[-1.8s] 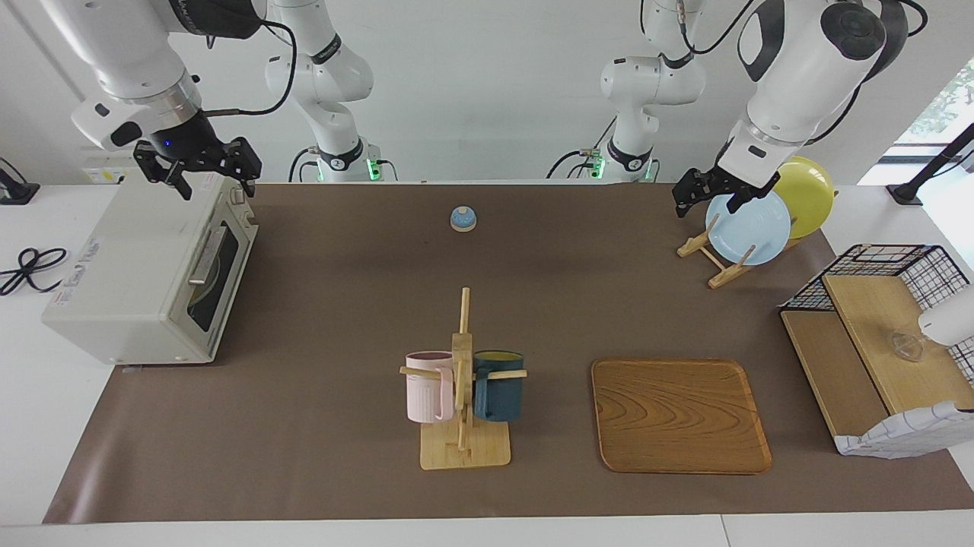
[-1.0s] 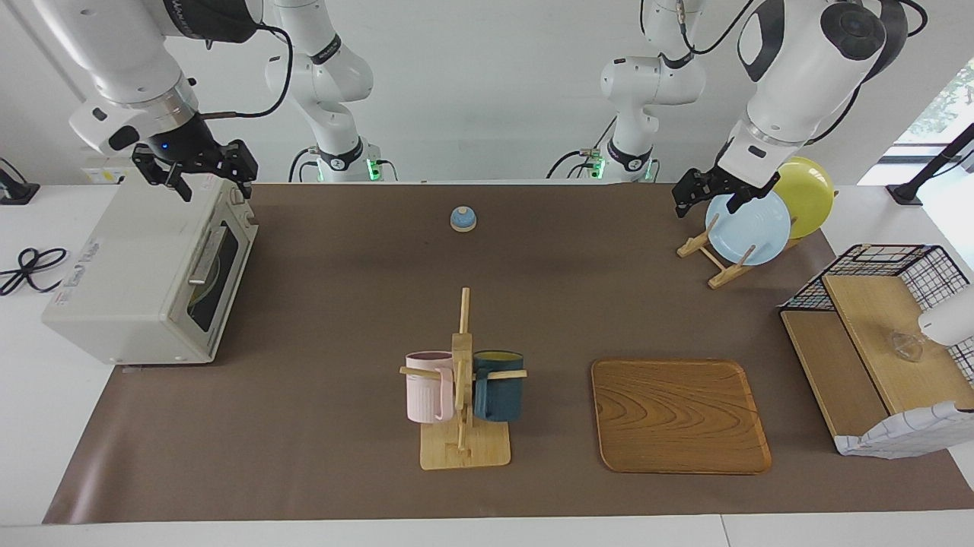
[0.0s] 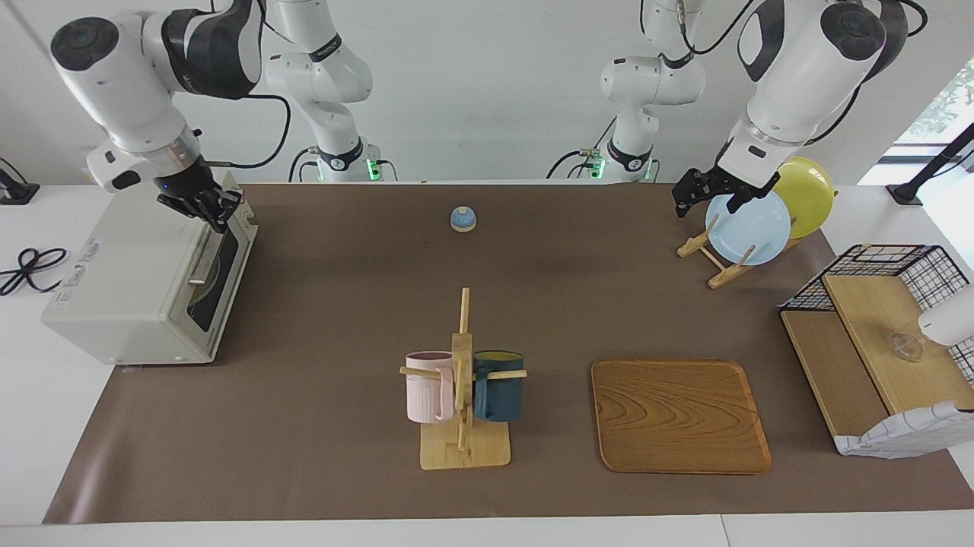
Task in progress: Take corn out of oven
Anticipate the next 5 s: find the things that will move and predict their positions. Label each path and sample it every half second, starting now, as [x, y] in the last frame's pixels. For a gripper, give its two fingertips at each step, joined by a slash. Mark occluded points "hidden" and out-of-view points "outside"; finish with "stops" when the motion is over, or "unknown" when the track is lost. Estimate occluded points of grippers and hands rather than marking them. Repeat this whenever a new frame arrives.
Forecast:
toaster oven door: [215, 278] [215, 278] [215, 278] [215, 278] [228, 282] [248, 288] [263, 296] stops
robot's right gripper: [221, 228]/[221, 228] [224, 231]/[224, 231] [217, 237]/[217, 237] [212, 239]/[212, 239] [224, 243]/[225, 243] [284, 274]/[285, 274] [307, 298]/[307, 298] [311, 303]/[311, 303] [317, 300]/[317, 300] [273, 274]/[288, 276] [249, 273]/[266, 275]

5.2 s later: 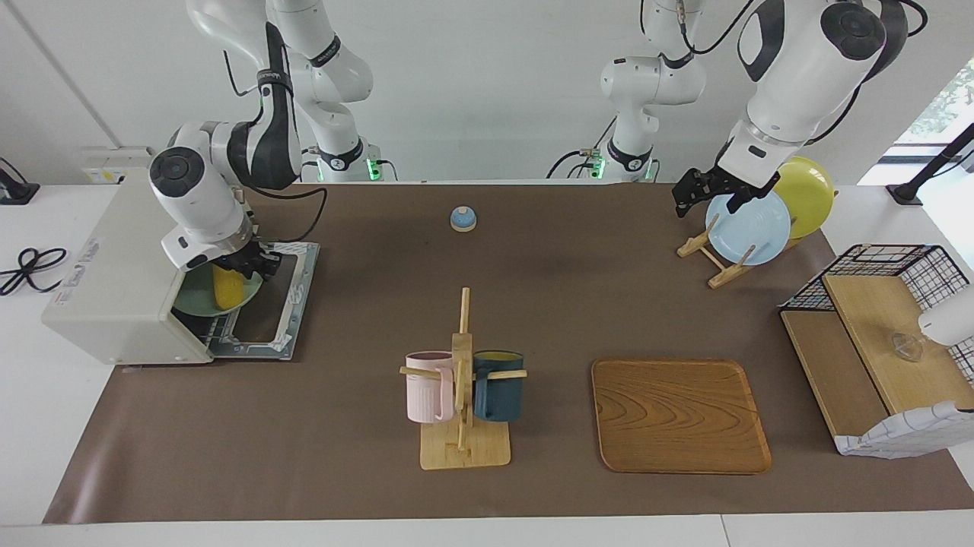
green plate: [218, 281] [218, 281] [221, 278] [317, 273] [408, 276] [450, 282] [457, 287] stops
yellow corn cob: [228, 272] [230, 272] [233, 268] [306, 265] [391, 270] [433, 275] [447, 279] [455, 281] [461, 282] stops
robot's left gripper: [685, 212]/[732, 207] [685, 212]/[732, 207] [685, 212]/[732, 207] [685, 212]/[732, 207] [685, 212]/[732, 207] [685, 212]/[732, 207] [685, 212]/[733, 207] [691, 215]/[738, 210] [674, 217]/[721, 215] [569, 230]/[614, 231] [471, 261]/[513, 260]
robot's right gripper: [249, 276]/[266, 278] [258, 281]/[270, 283] [263, 271]/[265, 271] [364, 264]/[365, 264] [457, 275]/[458, 275] [491, 287]/[492, 287] [488, 285]/[500, 288] [443, 281]/[451, 283] [367, 289]/[368, 289] [332, 300]/[332, 300] [319, 303]/[320, 303]

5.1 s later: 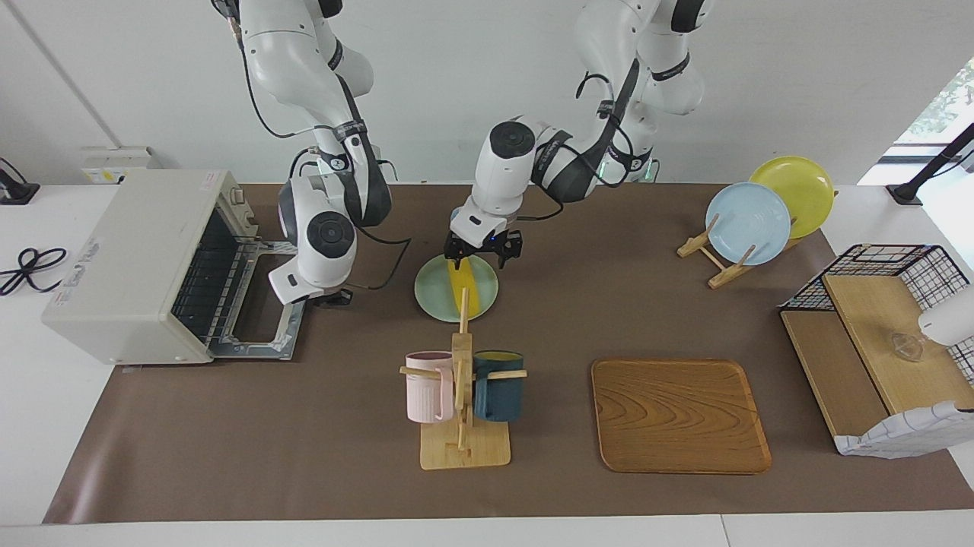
toaster oven door: [266, 299] [266, 299] [254, 292] [223, 279] [215, 278] stops
yellow corn cob: [463, 283] [466, 284] [466, 284] [490, 292] [599, 327] [685, 375] [695, 410] [687, 416] [676, 421] stops
robot's left gripper: [457, 268]/[497, 266] [439, 279]/[478, 278] [447, 281]/[468, 280] [461, 286]/[483, 284] [601, 323]/[626, 319] [679, 378]/[703, 375] [687, 408]/[710, 404] [678, 412]/[702, 409] [669, 405]/[711, 402] [695, 356]/[740, 352] [712, 255]/[760, 249]
robot's right gripper: [316, 303]/[316, 303] [309, 302]/[309, 302] [299, 292]/[300, 292] [226, 258]/[227, 258] [211, 242]/[211, 242] [221, 196]/[221, 196] [235, 198]/[237, 198] [214, 192]/[260, 192] [201, 191]/[258, 192] stops

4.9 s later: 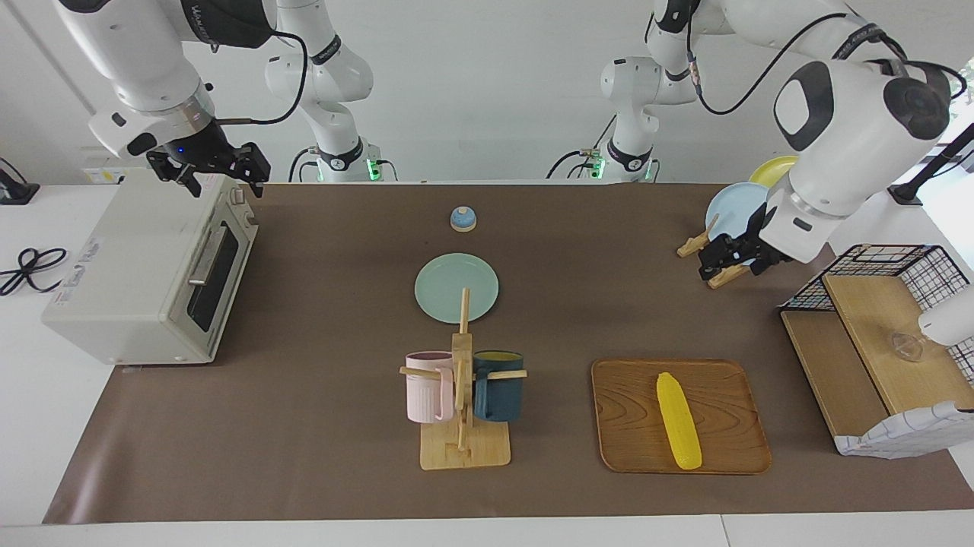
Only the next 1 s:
robot's left gripper: [710, 273]/[757, 268] [701, 205]/[748, 200] [689, 203]/[736, 199]

